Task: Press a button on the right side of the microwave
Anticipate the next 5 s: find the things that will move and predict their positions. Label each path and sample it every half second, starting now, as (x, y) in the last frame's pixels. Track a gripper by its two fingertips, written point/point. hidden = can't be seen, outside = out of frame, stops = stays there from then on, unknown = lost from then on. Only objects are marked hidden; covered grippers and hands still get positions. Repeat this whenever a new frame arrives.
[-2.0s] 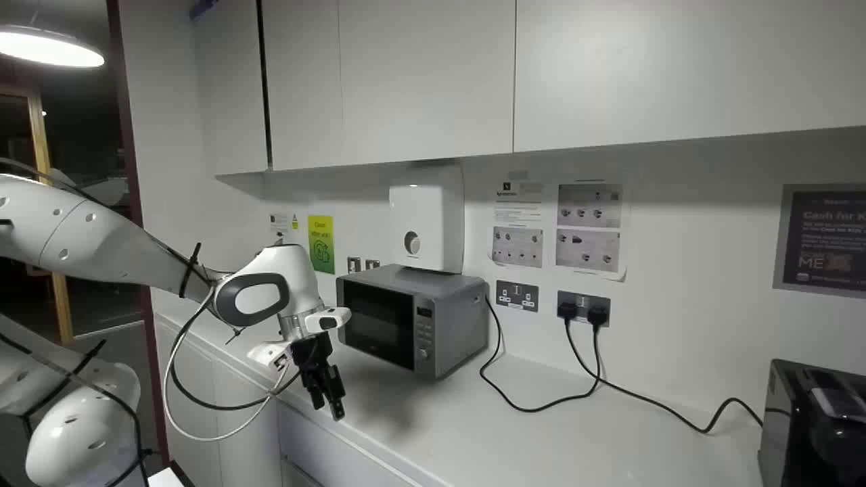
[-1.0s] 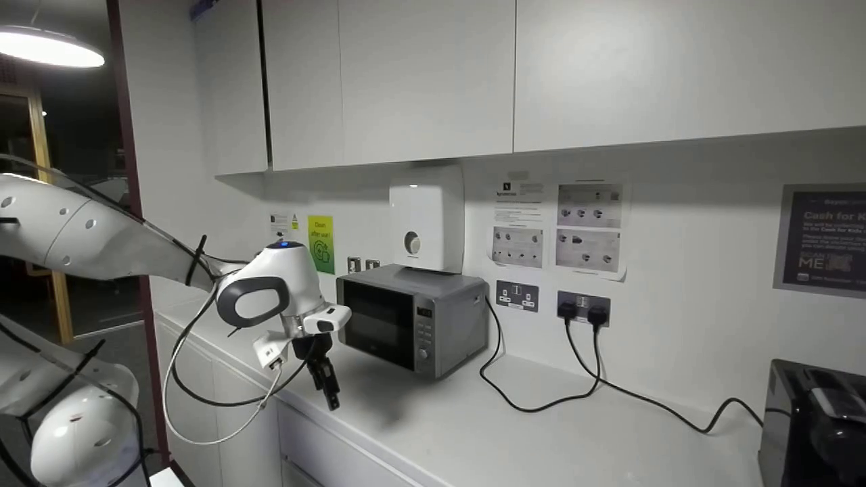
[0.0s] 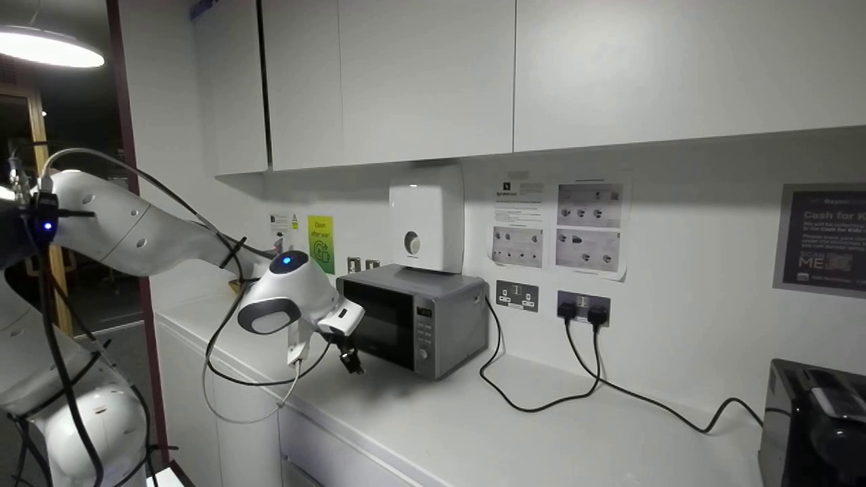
gripper: (363, 371)/(357, 343) (375, 357)/(372, 327) (385, 358)/(383, 328) (391, 354)/(391, 342) (401, 344)/(401, 344) (405, 345)/(405, 345) (421, 332)/(421, 332) (423, 335)/(423, 334) (422, 339)/(422, 339) stops

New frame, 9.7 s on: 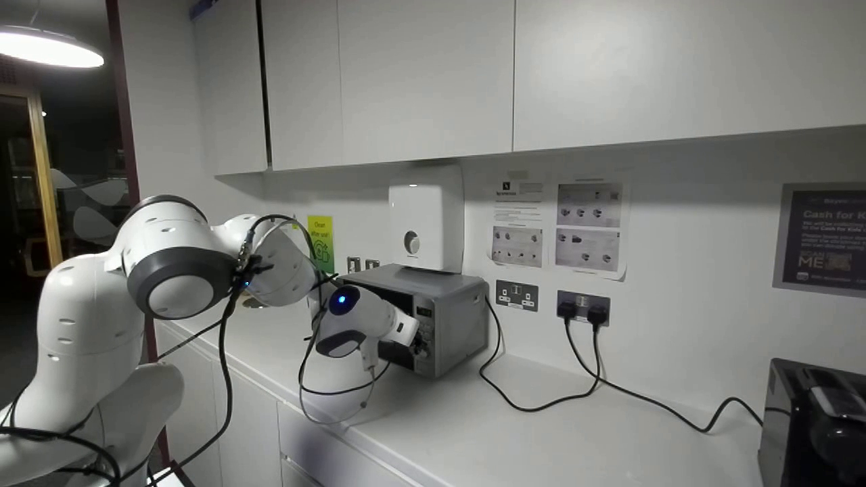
gripper: (426, 343)/(425, 343) (426, 344)/(426, 344) (425, 344)/(425, 344) (427, 343)/(426, 343) (427, 345)/(427, 345) (427, 345)/(427, 345) (427, 347)/(427, 347) (425, 347)/(425, 347) (409, 346)/(409, 346) (396, 348)/(396, 348) (382, 343)/(382, 343)

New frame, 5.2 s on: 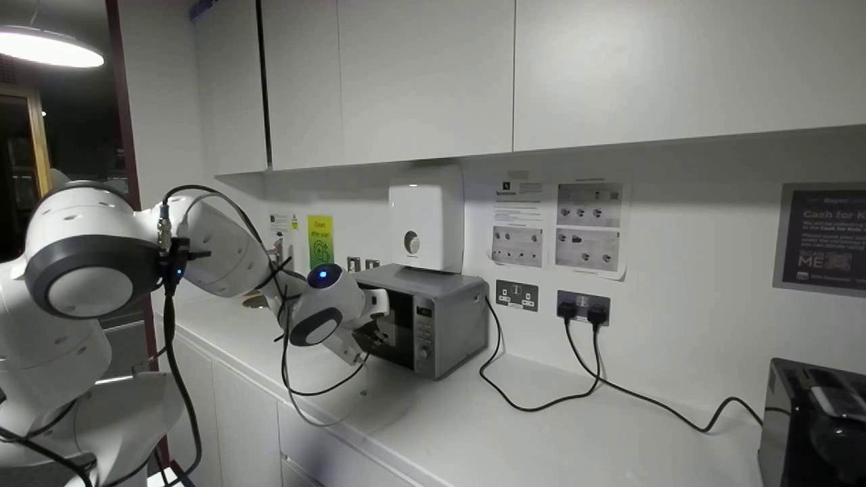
gripper: (380, 341)/(380, 341) (376, 339)/(376, 338) (377, 348)/(377, 348) (372, 358)/(372, 358) (354, 354)/(354, 354) (334, 344)/(334, 344) (326, 333)/(326, 332) (327, 329)/(322, 327) (333, 330)/(317, 321) (335, 329)/(314, 317) (330, 332)/(311, 317)

